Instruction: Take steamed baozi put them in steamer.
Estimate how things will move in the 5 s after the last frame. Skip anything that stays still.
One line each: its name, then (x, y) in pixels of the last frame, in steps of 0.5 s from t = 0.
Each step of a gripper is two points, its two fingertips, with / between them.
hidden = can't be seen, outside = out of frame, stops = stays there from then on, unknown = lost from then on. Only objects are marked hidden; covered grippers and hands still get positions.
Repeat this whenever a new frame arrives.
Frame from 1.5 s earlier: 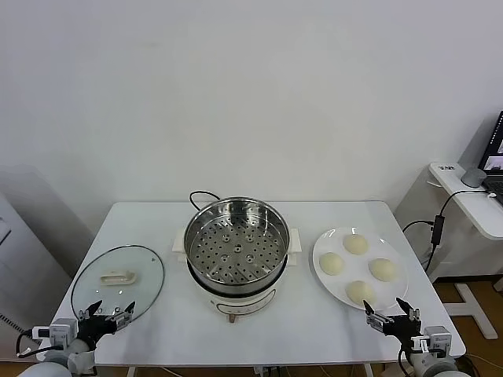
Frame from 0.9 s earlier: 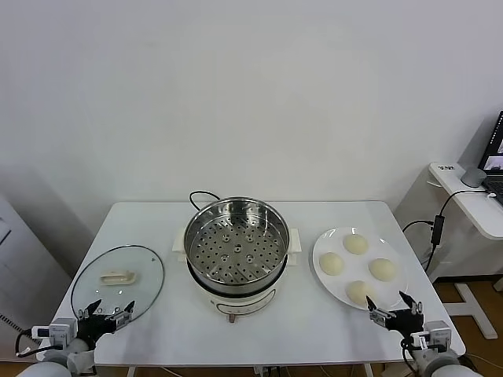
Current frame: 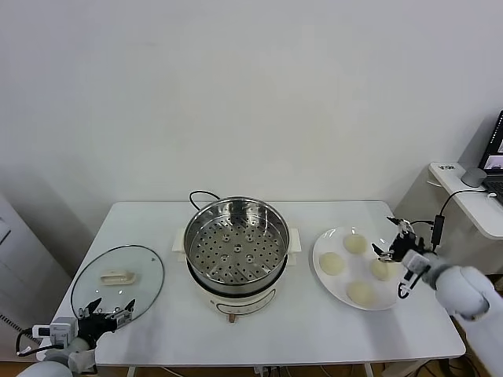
white steamed baozi: (355, 243) (355, 243) (355, 243) (355, 243) (355, 243) (354, 243) (320, 221) (286, 199) (255, 194) (239, 212) (238, 223)
robot's right gripper: (389, 218)/(376, 243) (375, 217)/(372, 244) (369, 222)/(374, 248) (362, 226)/(369, 251) (358, 231)/(362, 252) (357, 234)/(360, 248) (337, 202)/(341, 217) (283, 176)/(294, 190) (241, 190)/(256, 199) (231, 212)/(247, 218) (231, 223)/(247, 227)

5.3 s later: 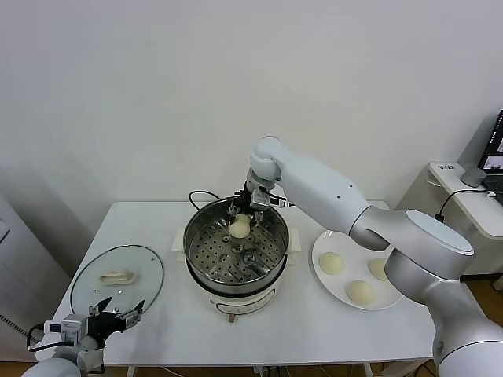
white steamed baozi: (331, 263) (331, 263) (331, 263) (331, 263) (331, 263) (331, 263) (331, 263) (330, 262) (327, 243) (297, 213) (253, 215)
robot's right gripper: (229, 224)/(249, 229) (230, 208)/(258, 217) (274, 192)/(301, 209) (319, 205)/(336, 229) (330, 227)/(342, 252) (334, 243)/(344, 268) (333, 251)/(341, 274) (334, 257)/(338, 271) (331, 237)/(336, 251) (300, 202)/(303, 217) (252, 209)/(253, 225)

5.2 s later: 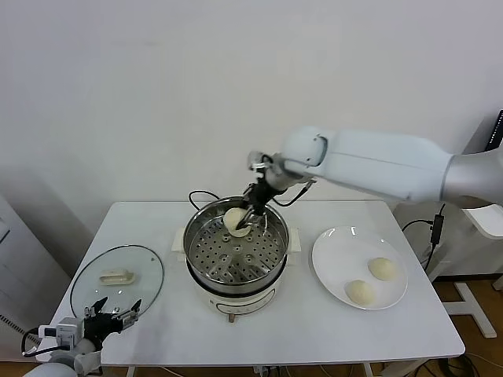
white steamed baozi: (235, 219) (220, 234) (213, 242) stops
white steamed baozi: (360, 293) (360, 293) (360, 293) (360, 293) (360, 293) (360, 293) (360, 293) (360, 293) (355, 276) (350, 255) (313, 241)
robot's right gripper: (240, 217)/(240, 233) (225, 233)/(223, 249) (221, 235)/(219, 258) (253, 213)/(253, 241) (335, 220)/(342, 248) (356, 247)/(367, 275) (362, 266)/(373, 294) (364, 281)/(375, 307) (366, 290)/(371, 306) (360, 268)/(366, 283) (313, 205)/(322, 220)

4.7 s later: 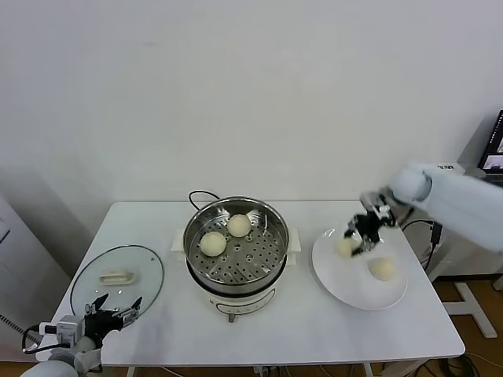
white steamed baozi: (347, 247) (290, 237) (243, 235) (236, 261) (235, 270) stops
robot's right gripper: (348, 239)/(354, 253) (283, 199)/(294, 213) (232, 234)/(248, 243) (229, 263)/(246, 265) (224, 272)/(247, 272) (225, 250)/(258, 256) (282, 197)/(309, 215) (344, 205)/(366, 227) (371, 225)/(389, 248) (376, 243)/(392, 267) (380, 253)/(394, 277)

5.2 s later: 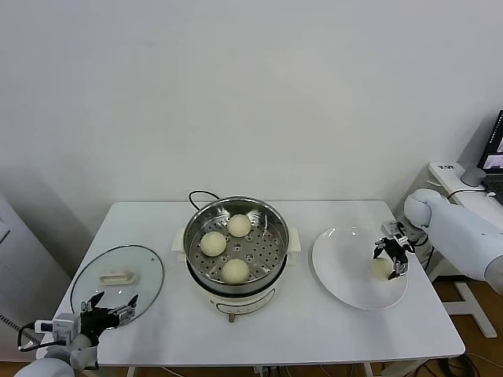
white steamed baozi: (383, 269) (384, 269) (372, 241) (330, 213) (289, 212) (267, 228) (263, 242) stops
robot's left gripper: (106, 291)/(139, 293) (107, 292)/(139, 294) (107, 290)/(139, 292) (108, 289)/(140, 292) (107, 289)/(140, 291) (106, 289)/(139, 292) (104, 291)/(137, 292) (104, 291)/(137, 293) (102, 287)/(136, 288) (104, 281)/(137, 283) (101, 273)/(134, 275)
robot's right gripper: (381, 258)/(394, 279) (385, 263)/(393, 277) (376, 235)/(382, 249) (333, 204)/(338, 219) (291, 204)/(295, 220) (270, 222)/(273, 238) (269, 235)/(271, 251) (266, 230)/(270, 258) (276, 198)/(271, 225) (301, 167)/(284, 188) (340, 171)/(316, 183)

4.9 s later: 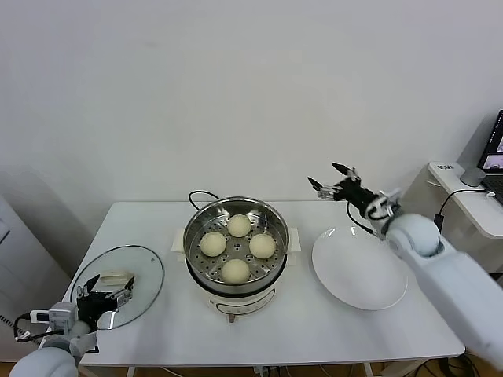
glass lid with cream handle: (118, 286) (118, 286) (118, 286) (118, 286) (118, 286) (118, 286) (118, 286) (116, 284) (106, 267) (108, 246) (139, 233)
robot's left gripper: (102, 275)/(135, 276) (93, 271)/(128, 275) (79, 257)/(110, 271) (97, 258)/(109, 277) (108, 263)/(112, 282) (110, 260)/(114, 279) (112, 254)/(117, 271) (116, 259)/(118, 265) (106, 248)/(107, 249) (102, 225)/(103, 227) (130, 205)/(131, 206)
robot's right gripper: (331, 167)/(307, 181) (373, 202)/(346, 208) (380, 236)/(353, 240) (379, 245)/(351, 248) (373, 249)/(346, 253) (369, 250)/(343, 255) (369, 253)/(342, 257) (371, 251)/(345, 256) stops

